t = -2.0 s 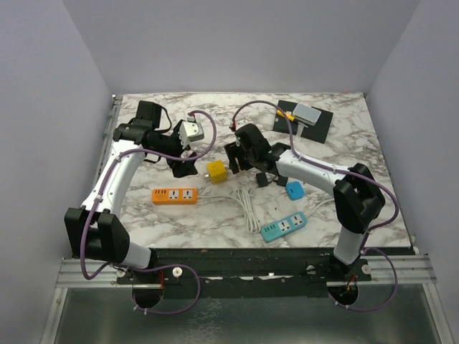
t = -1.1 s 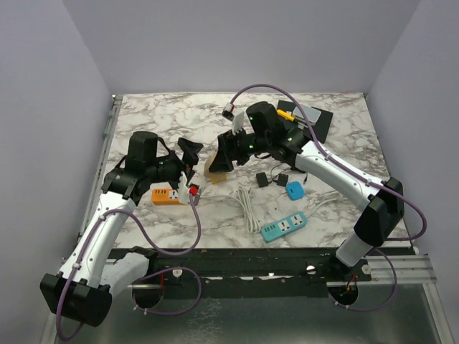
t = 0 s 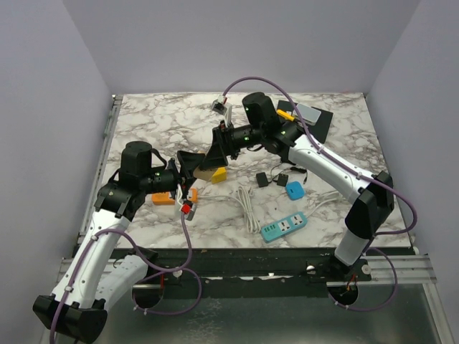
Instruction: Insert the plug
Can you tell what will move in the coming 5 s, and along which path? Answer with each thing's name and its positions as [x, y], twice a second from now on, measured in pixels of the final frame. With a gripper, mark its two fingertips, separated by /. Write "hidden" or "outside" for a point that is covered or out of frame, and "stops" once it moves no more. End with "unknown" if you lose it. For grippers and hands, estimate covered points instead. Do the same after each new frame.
beige cube plug adapter: [205, 170] [208, 155] [209, 141] [209, 133] [208, 133] [206, 133] [205, 134] [207, 136] [208, 139] [209, 143] [208, 145]
robot's left gripper: [206, 159]/[202, 172] [205, 152]/[204, 170] [203, 131]/[211, 150] [203, 126]/[212, 145] [203, 124]/[212, 143] [200, 123]/[210, 143] [200, 126]/[209, 146] [200, 128]/[211, 159] [189, 126]/[198, 155] [193, 135]/[197, 154] [192, 135]/[197, 148]
robot's right gripper: [200, 167]/[206, 159] [218, 151]/[224, 144] [221, 151]/[223, 146] [215, 139]/[216, 139] [208, 139]/[210, 142] [209, 136]/[208, 140] [207, 138]/[210, 140] [210, 139]/[218, 140] [214, 138]/[222, 139] [213, 144]/[219, 148] [210, 146]/[216, 152]

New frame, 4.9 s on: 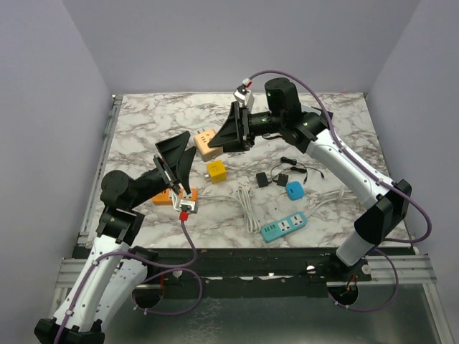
beige cube plug adapter: [208, 145] [210, 145] [211, 148] [208, 143] [204, 138] [202, 134] [198, 131] [211, 145] [219, 155] [221, 154] [214, 149]
robot's left gripper: [191, 134]/[197, 147] [202, 136]/[201, 151] [206, 142]/[201, 154] [207, 141]/[203, 149] [197, 132]/[197, 144] [193, 127]/[194, 140] [190, 124]/[192, 139] [201, 132]/[208, 160] [214, 142]/[217, 173] [219, 144]/[221, 163] [212, 139]/[217, 157]
robot's right gripper: [210, 146]/[216, 151] [211, 147]/[218, 152] [210, 149]/[217, 154] [209, 149]/[216, 155] [206, 138]/[217, 148] [200, 127]/[210, 139] [198, 126]/[206, 136] [220, 132]/[230, 133] [221, 152]/[230, 149] [216, 151]/[228, 146] [226, 139]/[242, 144]

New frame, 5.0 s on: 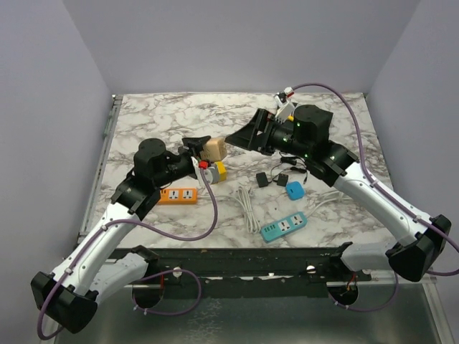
beige cube plug adapter: [214, 149] [212, 145] [209, 141] [206, 138] [207, 138] [218, 132] [221, 140] [222, 145] hidden hidden [231, 195]
robot's left gripper: [212, 139]/[216, 157] [206, 130]/[208, 142] [206, 129]/[207, 140] [203, 127]/[203, 138] [203, 127]/[204, 138] [205, 125]/[214, 153] [216, 132]/[224, 162] [220, 139]/[225, 158] [219, 136]/[227, 160] [191, 136]/[206, 158] [143, 159]/[159, 172]
robot's right gripper: [226, 139]/[242, 144] [220, 136]/[232, 153] [211, 131]/[219, 148] [207, 132]/[212, 143] [205, 134]/[209, 144] [218, 130]/[226, 135] [220, 145]/[230, 146] [217, 149]/[229, 147] [216, 150]/[227, 149] [234, 162]/[248, 161] [224, 199]/[238, 195]

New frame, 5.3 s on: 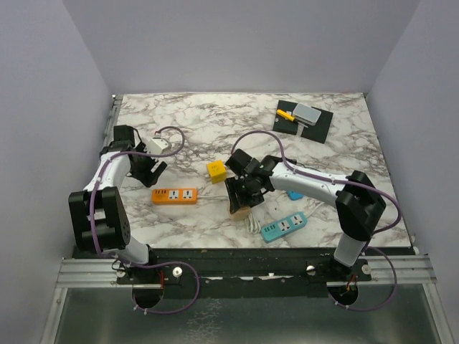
beige cube plug adapter: [240, 210] [241, 202] [230, 191] [209, 184] [204, 188] [204, 192] [208, 194] [218, 198] [227, 201] [214, 191] [205, 194]
orange power strip: [174, 196] [182, 197] [187, 198] [187, 198] [187, 198] [187, 198] [187, 200] [188, 206] stops
bundled white power cord: [248, 209] [257, 204] [262, 199] stops
robot's left gripper: [142, 169]/[156, 181] [153, 189]/[162, 202] [164, 199]/[169, 214] [156, 175]/[165, 187] [149, 168]/[166, 177] [155, 173]/[172, 183] [171, 178]/[186, 189] [175, 184]/[188, 196] [176, 176]/[190, 189] [143, 155]/[161, 156] [140, 161]/[159, 159]
robot's right gripper: [234, 210]/[248, 206] [245, 201]/[259, 197] [228, 196]/[241, 191] [204, 183]/[219, 178] [198, 191]/[212, 185] [199, 191]/[213, 186] [201, 192]/[215, 187] [212, 200]/[226, 193] [222, 202]/[236, 195] [208, 190]/[223, 183] [198, 198]/[212, 189]

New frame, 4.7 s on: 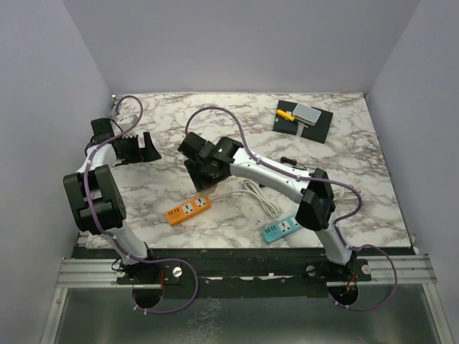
beige cube plug adapter: [206, 188] [204, 198] stops
robot's left gripper: [142, 157]/[160, 156] [139, 162]/[158, 160] [139, 167]/[158, 165] [139, 169]/[158, 168] [139, 171]/[159, 170] stops
robot's right gripper: [200, 189]/[215, 182] [199, 199]/[212, 190] [198, 199]/[212, 191] [195, 201]/[209, 193] [196, 201]/[210, 193] [197, 200]/[210, 192] stops

